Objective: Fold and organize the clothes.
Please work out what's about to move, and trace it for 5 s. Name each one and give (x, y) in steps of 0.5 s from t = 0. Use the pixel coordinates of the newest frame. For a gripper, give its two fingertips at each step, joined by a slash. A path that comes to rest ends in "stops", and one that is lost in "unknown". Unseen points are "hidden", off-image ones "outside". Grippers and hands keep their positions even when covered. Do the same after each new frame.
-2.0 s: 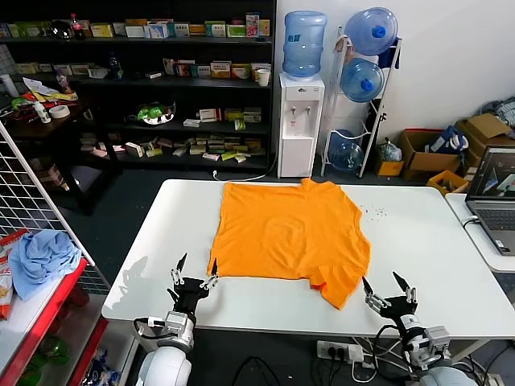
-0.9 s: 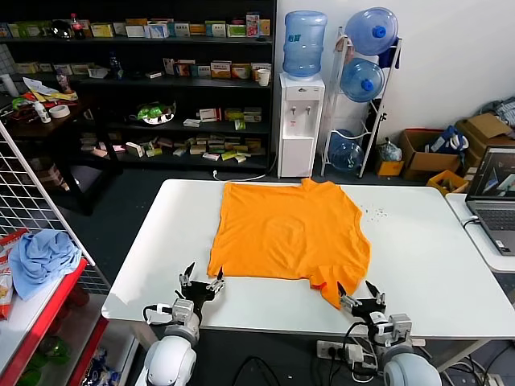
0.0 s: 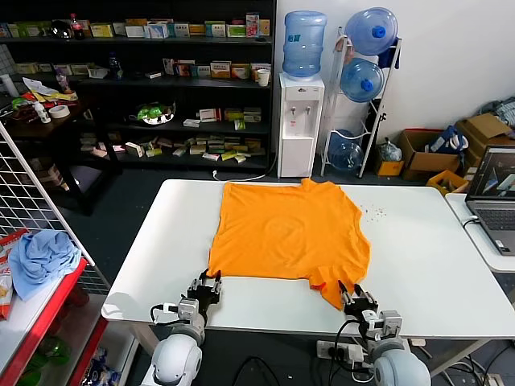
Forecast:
orange T-shirt: (293, 235) (293, 242) (296, 253) stops
robot's left gripper: (205, 270)/(219, 272) (210, 272)/(212, 272) (207, 275)/(209, 276) (204, 295)/(206, 296) (208, 279)/(211, 279) (215, 264)/(218, 265) (213, 261)/(223, 262) (203, 267)/(231, 270) (200, 271)/(229, 274) (205, 274)/(223, 275) (213, 277)/(215, 277)
robot's right gripper: (352, 284)/(341, 284) (350, 287)/(348, 287) (371, 302)/(369, 302) (381, 319)/(379, 320) (379, 285)/(377, 286) (373, 258)/(371, 258) (374, 261)/(361, 264) (394, 285)/(364, 292) (399, 290)/(369, 296) (390, 290)/(372, 293) (386, 295)/(384, 296)

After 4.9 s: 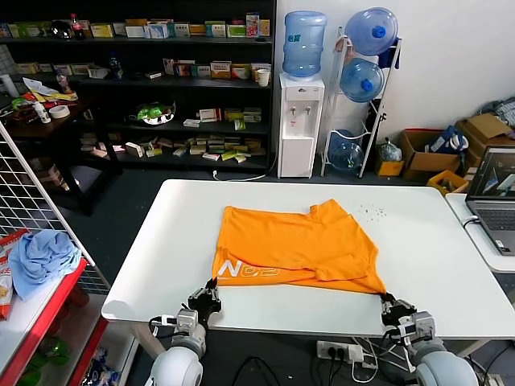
orange T-shirt: (295, 249) (296, 257) (299, 272) (299, 274) (299, 274) (299, 273) (297, 272) (294, 271) (291, 269) (289, 269) (288, 277)
robot's left gripper: (212, 276)/(216, 277) (211, 279)/(213, 280) (210, 305)/(212, 305) (199, 294)/(218, 298) (200, 257)/(229, 263) (210, 231)/(236, 236) (209, 223)/(233, 227) (209, 226)/(225, 229) (211, 231)/(214, 231) (205, 226)/(207, 226) (204, 249)/(206, 250)
robot's right gripper: (386, 294)/(382, 295) (392, 300)/(389, 301) (400, 316)/(395, 317) (408, 295)/(383, 303) (398, 251)/(368, 257) (381, 226)/(355, 229) (368, 228)/(344, 230) (354, 233)/(341, 234) (346, 233)/(344, 233) (355, 230)/(353, 230) (367, 257)/(364, 257)

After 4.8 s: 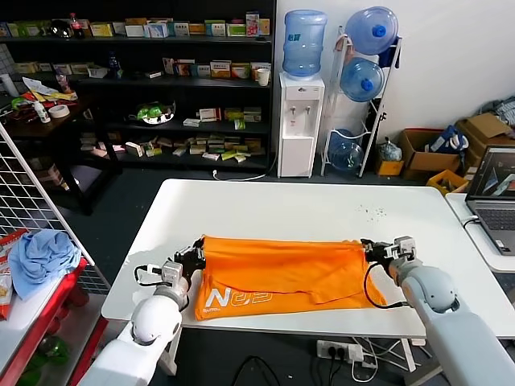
orange T-shirt: (288, 275) (288, 280) (288, 285) (286, 286) (273, 284) (243, 280) (226, 277) (244, 277) (256, 278) (261, 278) (265, 278)
robot's left gripper: (201, 234)/(203, 235) (209, 272)/(211, 272) (203, 278)/(221, 282) (199, 286)/(223, 290) (203, 282)/(210, 283) (168, 273)/(170, 273) (148, 255)/(151, 256) (213, 255)/(215, 255) (273, 262)/(276, 262) (290, 261)/(305, 263) (254, 262)/(282, 264)
robot's right gripper: (364, 242)/(362, 243) (367, 276)/(365, 277) (372, 272)/(354, 278) (376, 273)/(347, 283) (375, 273)/(347, 283) (374, 264)/(345, 274) (378, 259)/(348, 268) (384, 250)/(353, 257) (383, 249)/(352, 256) (379, 247)/(348, 253) (378, 247)/(348, 254)

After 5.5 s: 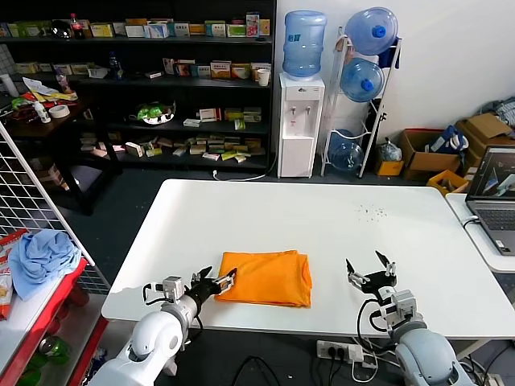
orange T-shirt: (265, 278) (265, 278) (264, 278) (248, 276) (209, 269) (157, 258) (105, 246) (89, 241) (98, 244) (134, 248) (176, 251)
robot's left gripper: (213, 266)/(239, 268) (211, 272)/(236, 273) (221, 274)/(235, 274) (224, 271)/(226, 270) (179, 261)/(182, 260) (99, 239)/(102, 239) (64, 220)/(67, 221) (62, 214)/(64, 215) (64, 214)/(67, 215) (127, 228)/(129, 228) (192, 240)/(195, 240)
robot's right gripper: (378, 253)/(348, 261) (377, 254)/(347, 262) (376, 252)/(346, 260) (373, 252)/(343, 260) (368, 249)/(338, 257) (366, 248)/(337, 256) (364, 249)/(335, 257) (364, 253)/(334, 262) (363, 255)/(333, 264) (364, 258)/(334, 267) (367, 258)/(337, 267)

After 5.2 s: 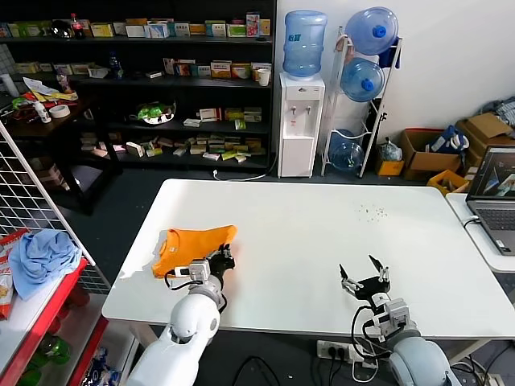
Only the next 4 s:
orange T-shirt: (192, 252) (230, 251) (251, 252) stops
robot's left gripper: (215, 242)/(218, 242) (261, 243)/(263, 243) (288, 243)/(299, 243) (262, 233)/(289, 232) (181, 243)/(212, 248) (160, 248)/(192, 256) (155, 248)/(188, 256) stops
robot's right gripper: (371, 258)/(341, 267) (379, 257)/(348, 264) (380, 258)/(350, 265) (376, 252)/(346, 259) (375, 247)/(345, 253) (379, 245)/(348, 250) stops

